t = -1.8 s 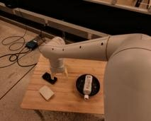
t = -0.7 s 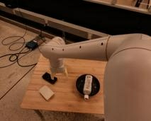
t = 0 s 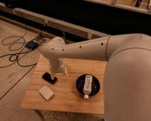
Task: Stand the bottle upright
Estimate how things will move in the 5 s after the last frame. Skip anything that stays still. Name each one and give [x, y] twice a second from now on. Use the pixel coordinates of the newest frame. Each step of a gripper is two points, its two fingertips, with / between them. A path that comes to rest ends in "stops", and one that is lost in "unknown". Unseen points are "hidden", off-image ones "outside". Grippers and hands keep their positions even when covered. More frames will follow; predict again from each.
robot's right gripper: [52, 80]/[67, 78] [52, 80]/[67, 78] [59, 80]/[73, 79] [71, 80]/[84, 80] [77, 79]/[90, 80] [80, 81]/[93, 82] [80, 83]/[93, 85] [80, 84]/[93, 86] [80, 85]/[93, 87] [80, 86]/[93, 88] [83, 87]/[90, 88]

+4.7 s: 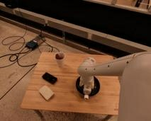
clear plastic bottle with white cap: [88, 86] [88, 85] [88, 83] [92, 76] [95, 69] [97, 66] [98, 66] [99, 71] [102, 74] [104, 77] [105, 78]
robot's right gripper: [80, 86]/[93, 88] [85, 87]/[89, 88] [88, 85]/[89, 85] [90, 80]/[91, 80] [93, 73]/[94, 74] [96, 70]/[97, 70] [95, 69]/[96, 70] [97, 74]/[97, 75] [100, 78]/[100, 78] [101, 80]/[101, 81] [101, 80]/[101, 81]

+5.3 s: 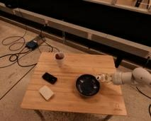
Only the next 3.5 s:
clear plastic bottle with white cap: [105, 78] [105, 77] [106, 76] [107, 75] [109, 73] [110, 74] [111, 75] [110, 75]
robot's right gripper: [101, 80]/[101, 81] [101, 80]/[101, 81] [103, 79]/[103, 80] [105, 77]/[105, 78] [107, 76]/[107, 77] [108, 77]/[108, 77] [108, 77]/[107, 79] [110, 75]/[104, 83]

